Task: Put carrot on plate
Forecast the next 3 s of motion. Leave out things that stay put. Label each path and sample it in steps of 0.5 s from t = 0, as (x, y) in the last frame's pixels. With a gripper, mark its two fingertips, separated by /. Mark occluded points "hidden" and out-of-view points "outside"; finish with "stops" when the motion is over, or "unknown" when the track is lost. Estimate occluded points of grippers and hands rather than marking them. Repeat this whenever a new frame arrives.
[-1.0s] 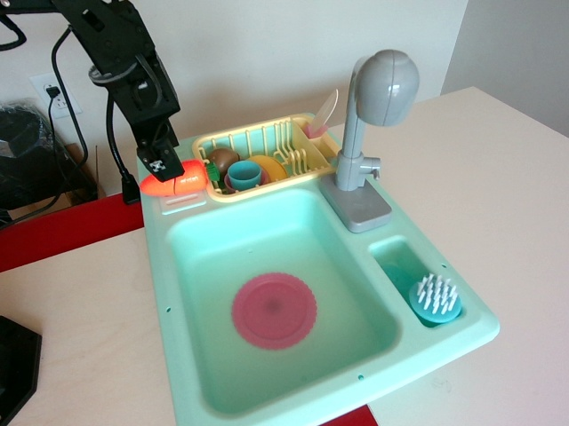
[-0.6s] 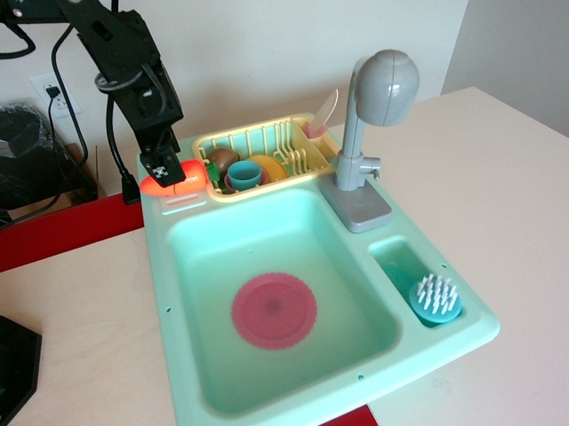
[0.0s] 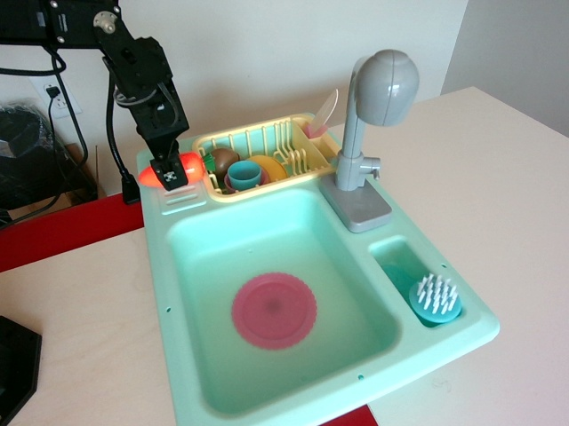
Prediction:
orange toy carrot: (177, 170) (181, 172) (202, 170) (246, 202) (284, 271) (272, 289) (262, 290)
black robot gripper: (175, 189)/(176, 170) (178, 194)/(178, 173) (196, 197)/(195, 173) (238, 232)/(236, 207) (274, 302)/(275, 276) (254, 305)/(258, 283) (231, 283)/(239, 270)

